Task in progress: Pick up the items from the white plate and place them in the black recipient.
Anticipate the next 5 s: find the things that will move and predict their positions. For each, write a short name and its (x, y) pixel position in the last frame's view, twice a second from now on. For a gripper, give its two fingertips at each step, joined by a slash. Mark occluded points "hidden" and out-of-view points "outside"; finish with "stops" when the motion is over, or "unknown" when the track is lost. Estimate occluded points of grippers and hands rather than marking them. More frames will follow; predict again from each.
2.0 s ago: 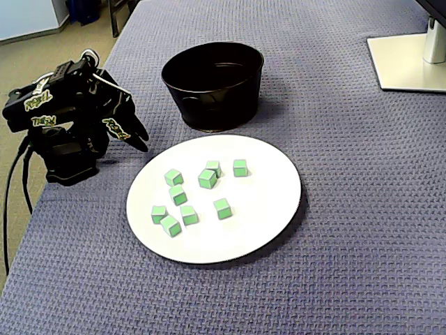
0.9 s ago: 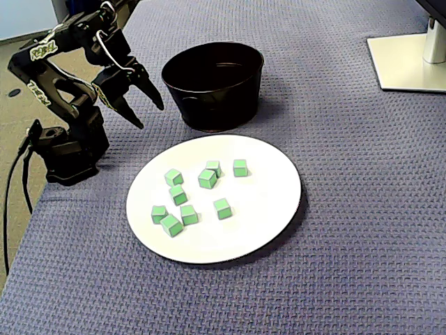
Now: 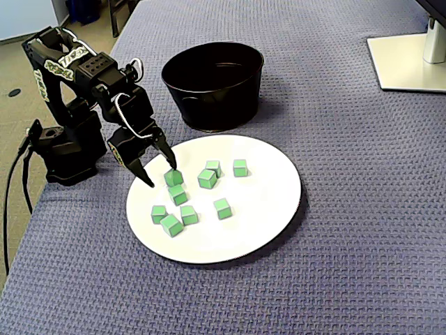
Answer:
green cube: (174, 177) (172, 178) (171, 179) (170, 129) (194, 64) hidden hidden hidden hidden hidden hidden
gripper: (154, 191)/(168, 182) (160, 190)/(172, 183) (164, 188)/(168, 185) (163, 142)/(165, 141) (190, 72)/(192, 70) (195, 84)/(220, 67) (183, 142)/(212, 141) (189, 170)/(219, 171) (190, 172)/(217, 173) (195, 171)/(212, 171) (198, 172)/(200, 172)

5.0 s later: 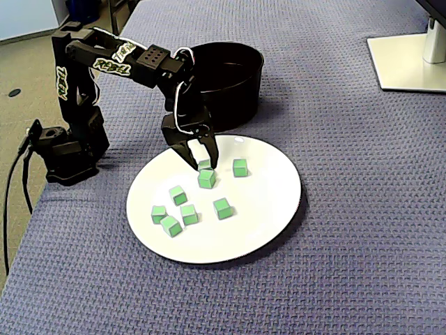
green cube: (206, 167) (199, 99) (200, 53) hidden hidden hidden hidden hidden hidden hidden hidden
green cube: (206, 179) (205, 181) (205, 181) (205, 181) (205, 181) (205, 181) (205, 181) (204, 181) (199, 163) (194, 86) (210, 55)
gripper: (198, 172)/(200, 172) (191, 101)/(193, 100) (196, 58)/(197, 56) (190, 66)/(218, 45) (174, 154)/(216, 141) (186, 186)/(218, 177) (189, 187)/(210, 182) (192, 188)/(209, 185) (194, 186)/(197, 186) (188, 64)/(190, 63) (207, 74)/(209, 73)

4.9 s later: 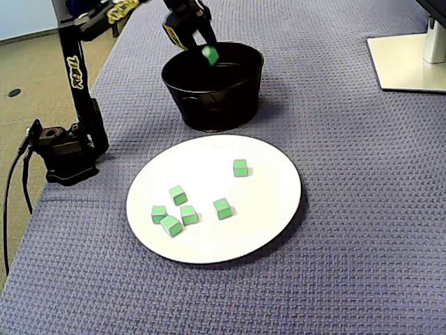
green cube: (240, 167) (240, 167) (240, 167) (240, 167) (240, 167) (236, 140) (216, 51) (208, 55) (212, 90) stops
gripper: (206, 62)/(208, 61) (204, 83)/(229, 68) (223, 142)/(260, 136) (225, 169)/(260, 170) (225, 175)/(246, 176) (225, 174)/(228, 174) (220, 6)/(222, 4) (201, 76)/(202, 75) (193, 50)/(230, 21) (135, 159)/(189, 145) (129, 188)/(171, 191)

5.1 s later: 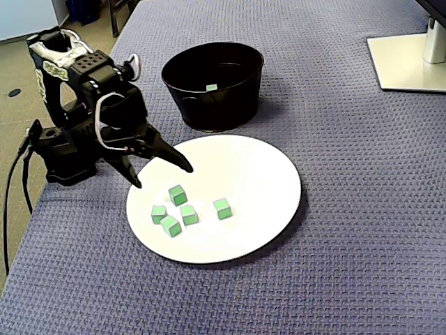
green cube: (178, 195) (178, 195) (178, 195) (169, 198) (166, 143) (185, 99) (210, 74) (199, 95) (199, 95) hidden hidden
gripper: (139, 188)/(180, 189) (155, 199)/(191, 197) (160, 206)/(185, 203) (158, 206)/(166, 205) (155, 189)/(158, 188) (191, 26)/(193, 24) (207, 83)/(209, 82) (203, 63)/(231, 43) (178, 121)/(214, 119) (201, 177)/(213, 209) (216, 194)/(228, 226)

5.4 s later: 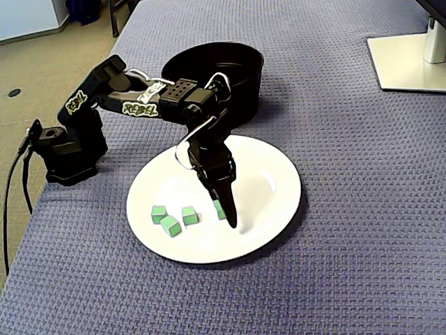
green cube: (222, 209) (223, 210) (223, 211) (224, 211) (218, 179) hidden hidden hidden hidden hidden hidden
gripper: (216, 201)/(224, 225) (213, 211)/(213, 212) (213, 210)/(219, 235) (219, 205)/(223, 216) (218, 200)/(219, 201) (221, 49)/(223, 47) (217, 54)/(218, 52) (205, 74)/(221, 55) (147, 117)/(167, 97) (133, 207)/(154, 179) (148, 224)/(169, 193)

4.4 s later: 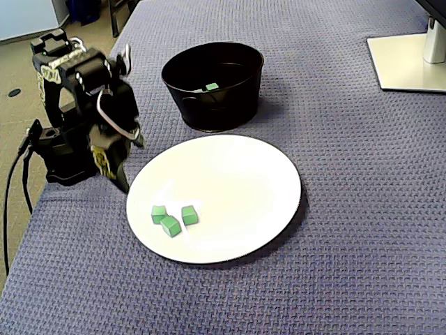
green cube: (159, 214) (159, 214) (159, 214) (159, 214) (165, 169) (176, 93) (187, 17) hidden hidden hidden hidden
gripper: (128, 192)/(148, 165) (144, 224)/(165, 194) (155, 223)/(174, 195) (160, 228)/(179, 201) (160, 230)/(164, 225) (154, 200)/(156, 198) (191, 26)/(192, 23) (221, 52)/(224, 51) (207, 81)/(236, 70) (179, 53)/(222, 12) (140, 173)/(174, 181)

